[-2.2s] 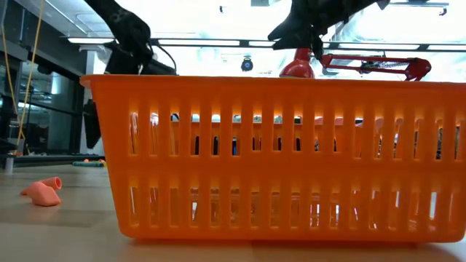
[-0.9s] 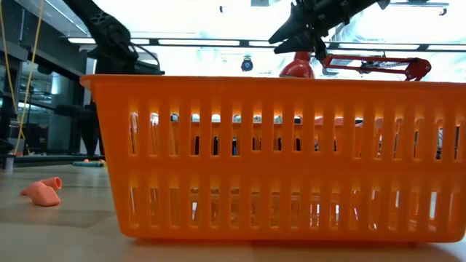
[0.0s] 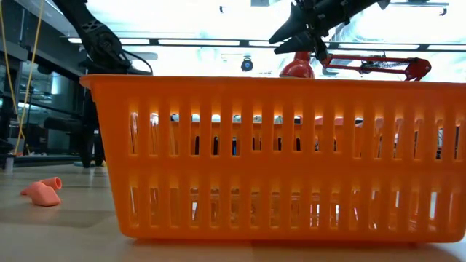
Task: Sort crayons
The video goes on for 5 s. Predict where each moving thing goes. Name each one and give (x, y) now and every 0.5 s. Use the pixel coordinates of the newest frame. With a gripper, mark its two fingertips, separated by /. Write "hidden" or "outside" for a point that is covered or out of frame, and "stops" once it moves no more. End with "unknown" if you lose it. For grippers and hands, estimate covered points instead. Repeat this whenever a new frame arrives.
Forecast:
green crayon: (88, 164) (89, 164) (94, 152) (201, 63) (221, 23) (237, 65) hidden hidden hidden hidden hidden
robot's left gripper: (97, 166)/(87, 167) (90, 171)/(83, 172) (116, 154)/(116, 154) (203, 63)/(203, 63) (222, 4)/(222, 4) (240, 55)/(240, 55) (248, 115)/(251, 112) (229, 32)/(234, 16) outside outside outside
robot's right gripper: (272, 43)/(276, 51) (273, 45)/(277, 53) (275, 48)/(279, 56) (288, 26)/(289, 34) outside/(286, 9) outside/(280, 0) outside/(280, 6) outside/(285, 2) outside/(284, 11) (395, 140)/(399, 137) (400, 165)/(398, 161)

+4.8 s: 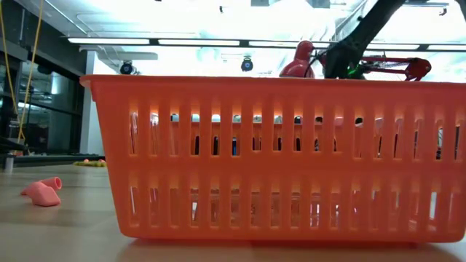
robot's left gripper: outside outside outside outside outside outside outside outside outside outside (191, 8)/outside
robot's right gripper: (399, 160)/(400, 155) (397, 170)/(392, 166) (396, 172)/(395, 172) (385, 161)/(385, 161) (310, 84)/(310, 84) (265, 18)/(265, 18) (263, 45)/(263, 45) (239, 112)/(241, 114) (240, 91)/(246, 104) (281, 26)/(284, 38) (275, 9)/(277, 21)

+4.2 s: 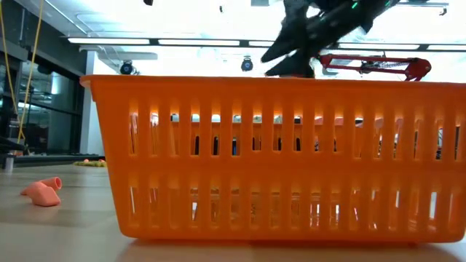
yellow crayon: (87, 164) (87, 164) (87, 164) (87, 164) (87, 164) (87, 164) (75, 164) (68, 164) stops
robot's left gripper: outside (191, 2)/outside (191, 8)/outside (140, 99)/(150, 97) (94, 145)/(110, 145) (96, 160)/(111, 158) (99, 166)/(111, 164) (108, 160)/(109, 160) (165, 103)/(165, 103) outside outside
robot's right gripper: (262, 63)/(266, 75) (276, 10)/(277, 22) (275, 9)/(277, 22) (275, 11)/(277, 24) (278, 20)/(280, 32) (281, 27)/(283, 38) (283, 31)/(285, 42) (283, 31)/(285, 42) (283, 31)/(285, 42) outside outside

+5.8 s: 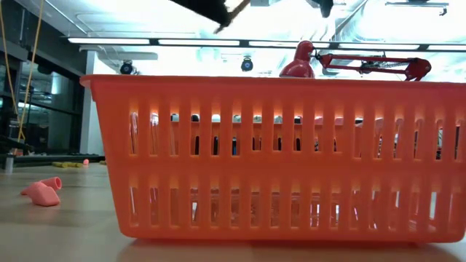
yellow crayon: (234, 14) (242, 14) (259, 25) hidden hidden (285, 199) stops
robot's left gripper: (226, 20)/(226, 20) (239, 39)/(239, 39) (234, 37)/(234, 36) (246, 60)/(243, 57) (230, 77)/(214, 67) (215, 56)/(210, 48) (200, 24)/(202, 12) (195, 33)/(199, 23) stops
robot's right gripper: outside outside/(295, 2) outside/(295, 2) outside/(295, 5) outside/(295, 9) (297, 8)/(299, 21) (310, 31)/(312, 42) (302, 17)/(304, 29) (295, 27)/(300, 38) (293, 53)/(300, 63) (293, 54)/(300, 63)

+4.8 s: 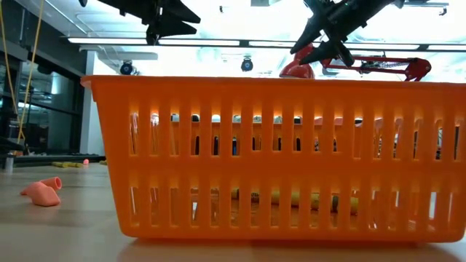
robot's right gripper: (293, 54)/(300, 63) (291, 48)/(295, 57) (287, 30)/(286, 40) (285, 33)/(287, 44) (285, 31)/(287, 43) (389, 84)/(395, 94) (330, 147)/(337, 147) (323, 162)/(327, 160) (328, 172)/(329, 170) (333, 171)/(333, 171) (353, 145)/(353, 145)

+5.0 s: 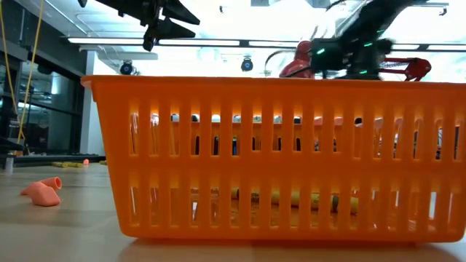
yellow crayon: hidden hidden (264, 13) (304, 10) (345, 6) (343, 66) (312, 168) (311, 217) (315, 220) stops
robot's right gripper: (353, 145)/(353, 145) (317, 88)/(317, 88) (262, 7)/(262, 7) (261, 4)/(261, 4) outside (284, 20)/(284, 20) (298, 65)/(296, 76) (343, 61)/(326, 93) (384, 98)/(376, 110) (296, 24)/(299, 37) (295, 25)/(298, 37)

